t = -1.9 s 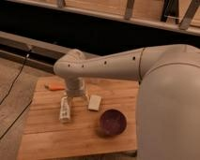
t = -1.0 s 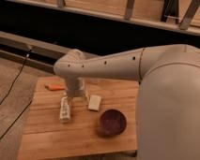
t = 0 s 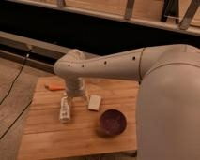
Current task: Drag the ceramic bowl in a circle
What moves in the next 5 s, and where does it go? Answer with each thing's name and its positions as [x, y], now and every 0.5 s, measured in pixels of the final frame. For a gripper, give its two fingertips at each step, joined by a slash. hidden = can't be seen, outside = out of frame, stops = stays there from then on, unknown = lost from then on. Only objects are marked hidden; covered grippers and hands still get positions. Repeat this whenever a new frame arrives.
purple ceramic bowl: [113, 123] [113, 123] [113, 123] [113, 123] [113, 123] [113, 123] [113, 123] [113, 123] [113, 120] [113, 118] [115, 112]
robot's right gripper: [69, 106]/[89, 104] [69, 106]/[89, 104] [72, 106]/[91, 104] [82, 107]/[99, 106] [88, 109]/[106, 110] [90, 111]/[107, 113] [91, 114]/[108, 116] [92, 117]/[108, 119] [99, 118]/[104, 118] [101, 117]/[103, 118] [102, 112]/[103, 112]

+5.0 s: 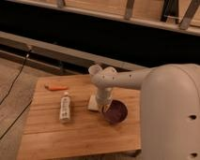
purple ceramic bowl: [115, 112] [106, 106] [100, 109] [95, 112] [96, 119] [100, 126] [109, 132] [119, 134] [127, 131] [129, 121] [126, 108]
white rectangular sponge: [95, 103] [93, 102] [90, 102] [87, 102] stops
robot's right gripper: [102, 112]/[103, 112] [94, 107]/[95, 107] [87, 110]/[88, 110] [83, 117]/[85, 117] [83, 124]/[85, 123] [87, 131]/[88, 131] [95, 136]/[97, 136] [105, 136]/[106, 136] [113, 129]/[115, 129] [116, 120]/[118, 120] [113, 108]/[115, 108]

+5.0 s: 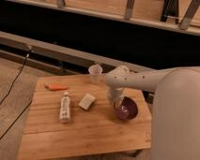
purple ceramic bowl: [126, 108] [115, 105] [105, 101] [101, 109] [100, 117] [105, 124] [112, 127] [119, 124] [125, 118] [124, 111] [119, 108]
robot's right gripper: [113, 108]/[115, 108] [104, 101]/[106, 101] [93, 104]/[95, 104] [87, 112]/[88, 112] [88, 120]/[89, 120] [93, 128]/[94, 128] [99, 129]/[100, 128] [107, 124]/[108, 124] [113, 116]/[114, 116] [113, 110]/[114, 110] [107, 108]/[110, 107]

